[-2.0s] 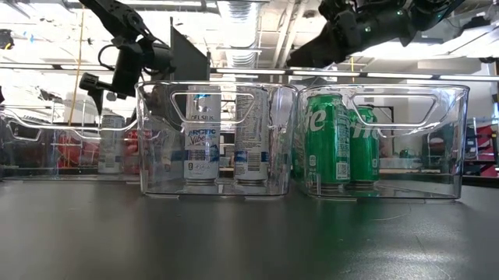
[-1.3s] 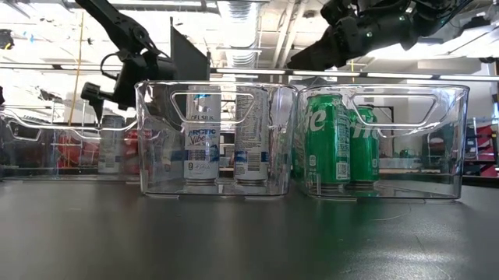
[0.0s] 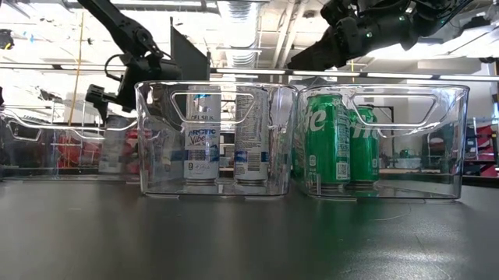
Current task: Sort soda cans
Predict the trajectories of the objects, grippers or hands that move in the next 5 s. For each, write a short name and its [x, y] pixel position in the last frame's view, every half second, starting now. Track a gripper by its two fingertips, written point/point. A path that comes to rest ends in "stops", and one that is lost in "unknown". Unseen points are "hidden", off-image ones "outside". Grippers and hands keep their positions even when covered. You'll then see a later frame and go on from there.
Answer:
left gripper: [104, 124]/[131, 127] [109, 126]/[133, 128] [112, 127]/[135, 129] [112, 125]/[136, 128] [111, 124]/[136, 126] [112, 121]/[138, 124] [113, 113]/[144, 115] [111, 109]/[145, 112] [107, 113]/[141, 115] [103, 116]/[138, 118] [103, 118]/[138, 120]

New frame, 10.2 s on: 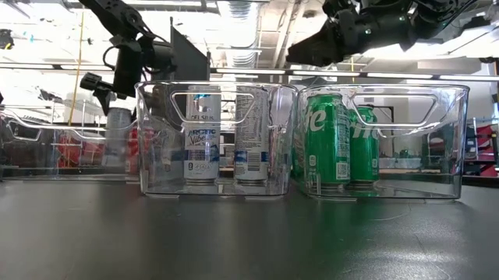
white and blue Celsius can: [117, 138] [120, 114] [136, 81] [165, 39] [174, 19] [191, 31] [199, 77] [195, 112] [193, 124] [192, 128] [194, 130]
left gripper: [106, 116]/[133, 118] [108, 90]/[132, 92] [121, 54]/[145, 60] [143, 11]/[169, 12] outside outside [205, 47]/[196, 30] [200, 74]/[205, 56] [194, 86]/[204, 71] [191, 91]/[202, 78] [192, 91]/[203, 78]
right gripper: [285, 59]/[288, 50] [285, 55]/[286, 44] [285, 57]/[287, 43] [284, 51]/[288, 35] [290, 44]/[296, 23] [295, 38]/[303, 15] stops

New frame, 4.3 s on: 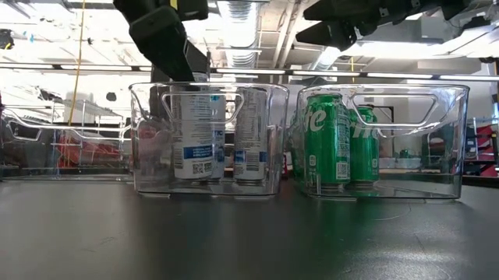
left gripper: [191, 90]/[201, 78] [192, 91]/[203, 78] [192, 92]/[204, 78] [199, 79]/[203, 68] [194, 59]/[186, 48] [174, 47]/[166, 42] [151, 69]/[156, 67] [135, 85]/[150, 84] [148, 72]/[158, 66] [161, 59]/[167, 49] [144, 54]/[147, 47]

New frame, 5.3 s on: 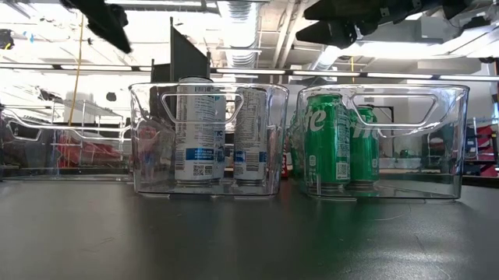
left gripper: [129, 53]/[131, 49] outside outside outside outside outside outside [100, 94]/[103, 91] [132, 87]/[136, 85] [164, 81]/[169, 79] [181, 70]/[186, 67]
right gripper: [296, 36]/[303, 15] [296, 36]/[303, 15] [295, 34]/[302, 13] [294, 32]/[301, 11] [292, 28]/[300, 5] [293, 29]/[300, 6] [293, 30]/[301, 7] [290, 37]/[295, 16] [281, 53]/[282, 37] [272, 70]/[268, 58] [266, 94]/[253, 87]

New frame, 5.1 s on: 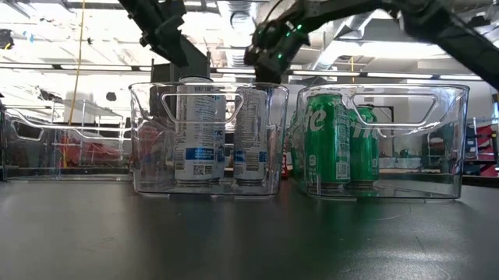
green Sprite can: hidden hidden hidden hidden hidden hidden hidden hidden [284, 36] [338, 22] [377, 33]
left gripper: [182, 67]/[188, 65] [167, 64]/[174, 60] [169, 78]/[176, 72] [170, 75]/[178, 68] stops
right gripper: [265, 100]/[249, 93] [264, 114]/[245, 109] [263, 117]/[242, 113] [264, 125]/[241, 121] [264, 130]/[241, 126] [262, 131]/[242, 127] [259, 128]/[240, 124] [259, 103]/[243, 99] [274, 30]/[279, 19] outside [370, 10]/[376, 0]

